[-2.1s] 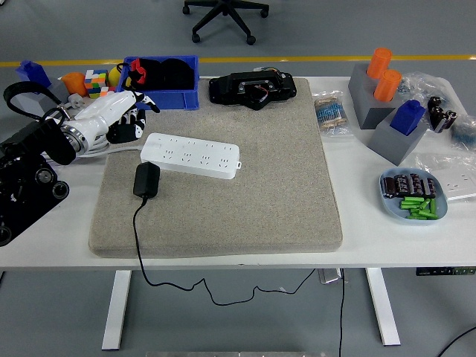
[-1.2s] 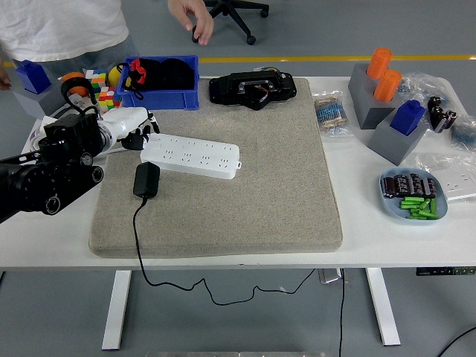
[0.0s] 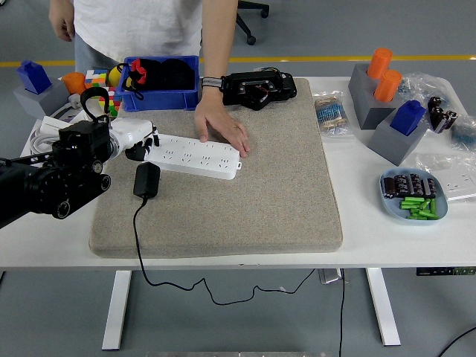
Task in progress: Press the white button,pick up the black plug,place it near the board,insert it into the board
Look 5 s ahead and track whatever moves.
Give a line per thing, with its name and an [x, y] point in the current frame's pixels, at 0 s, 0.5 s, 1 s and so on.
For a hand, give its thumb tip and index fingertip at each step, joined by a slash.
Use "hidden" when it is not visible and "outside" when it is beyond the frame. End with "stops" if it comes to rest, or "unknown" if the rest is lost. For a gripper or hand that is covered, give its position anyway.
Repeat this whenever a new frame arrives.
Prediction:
black plug adapter: [147, 180] [147, 180] [147, 180] [147, 180] [147, 180] [150, 178] [157, 180] [155, 180] [155, 182] [159, 185] [162, 187]
white and black robot hand: [149, 144]/[158, 146] [150, 136]/[160, 135] [150, 124]/[163, 120] [138, 155]/[135, 123] [135, 172]/[126, 145] [141, 179]/[139, 157] [151, 178]/[148, 151] [150, 177]/[147, 150] [158, 177]/[154, 151] [166, 180]/[159, 159] [174, 183]/[162, 164]
human hand on the left: [73, 36]/[69, 41] [74, 39]/[72, 45] [81, 46]/[79, 51] [86, 61]/[84, 67] [86, 64]/[83, 69] [85, 63]/[82, 68] [85, 65]/[82, 70] [85, 65]/[82, 70] [84, 53]/[81, 61] stops
human hand on the right: [204, 141]/[243, 156] [203, 141]/[243, 156] [202, 140]/[237, 150] [202, 141]/[237, 151] [202, 141]/[237, 151] [202, 141]/[237, 151] [202, 141]/[237, 151] [202, 141]/[237, 151] [169, 146]/[193, 167] [158, 162]/[180, 188] [196, 149]/[220, 168]

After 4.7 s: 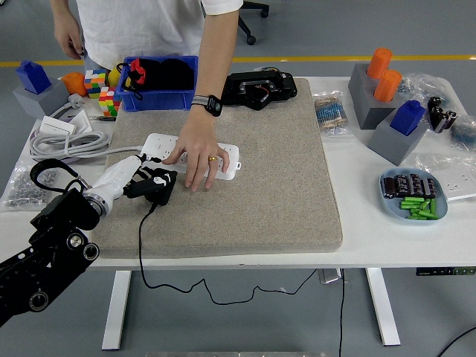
black plug adapter: [161, 187] [162, 187] [162, 188] [163, 189] [162, 190] [161, 174] [162, 156] [159, 157] [160, 161] [160, 163] [159, 165]
white and black robot hand: [170, 178]/[161, 161] [178, 186]/[163, 166] [176, 199]/[166, 166] [175, 199]/[165, 169] [174, 197]/[165, 170] [173, 180]/[164, 154] [173, 161]/[165, 136] [172, 161]/[163, 138] [173, 165]/[164, 142] [173, 167]/[164, 144] [174, 170]/[164, 147]
human hand on the left: [81, 52]/[79, 60] [82, 54]/[80, 61] [82, 54]/[80, 61] [83, 54]/[80, 61] [84, 55]/[81, 61] [82, 59]/[83, 64] [83, 69]/[77, 75] [94, 74]/[79, 80] [99, 74]/[80, 80] stops
human hand on the right: [165, 162]/[187, 187] [217, 140]/[242, 155] [218, 141]/[242, 157] [218, 141]/[242, 157] [218, 141]/[242, 157] [217, 141]/[242, 157] [217, 145]/[243, 161] [217, 150]/[245, 166] [217, 154]/[245, 170] [217, 155]/[245, 170] [213, 154]/[245, 170]

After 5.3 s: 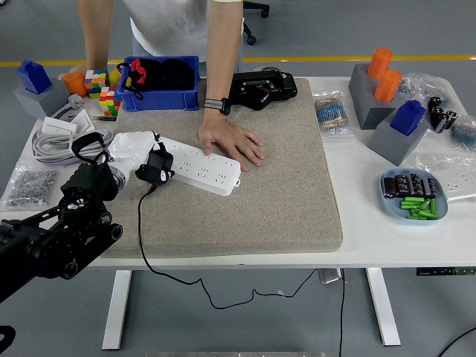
black plug adapter: [158, 167] [161, 164] [157, 165] [158, 165] [161, 164] [160, 163] [161, 163] [161, 163] [161, 161] [162, 157] [166, 155]
white and black robot hand: [174, 173]/[164, 149] [176, 171]/[167, 147] [172, 172]/[162, 147] [173, 172]/[165, 147] [178, 173]/[172, 141] [189, 165]/[179, 115] [206, 142]/[181, 93] [181, 185]/[167, 145] [178, 187]/[160, 148] [182, 184]/[165, 146] [188, 181]/[172, 146]
human hand on the left: [100, 74]/[80, 80] [115, 36]/[109, 42] [126, 103]/[117, 113] [143, 130]/[130, 142] [145, 129]/[132, 142] [142, 125]/[129, 141] [129, 116]/[120, 131] [98, 69]/[101, 80] [101, 50]/[101, 58] [103, 50]/[101, 54] [106, 55]/[102, 58]

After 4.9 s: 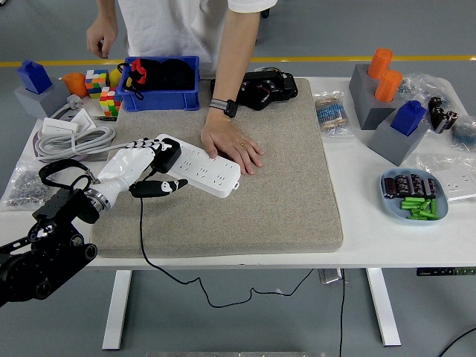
white and black robot hand: [187, 181]/[171, 146] [190, 180]/[173, 147] [189, 159]/[176, 126] [162, 124]/[143, 91] [118, 102]/[94, 73] [110, 112]/[86, 85] [99, 116]/[75, 93] [97, 121]/[74, 100] [96, 130]/[74, 111] [96, 147]/[75, 130] [98, 162]/[77, 147]
human hand on the left: [105, 55]/[101, 58] [110, 57]/[107, 60] [110, 51]/[108, 55] [96, 36]/[97, 40] outside outside outside outside outside outside outside
human hand on the right: [213, 157]/[244, 174] [213, 157]/[246, 170] [214, 154]/[240, 168] [215, 150]/[241, 164] outside outside outside outside outside outside outside

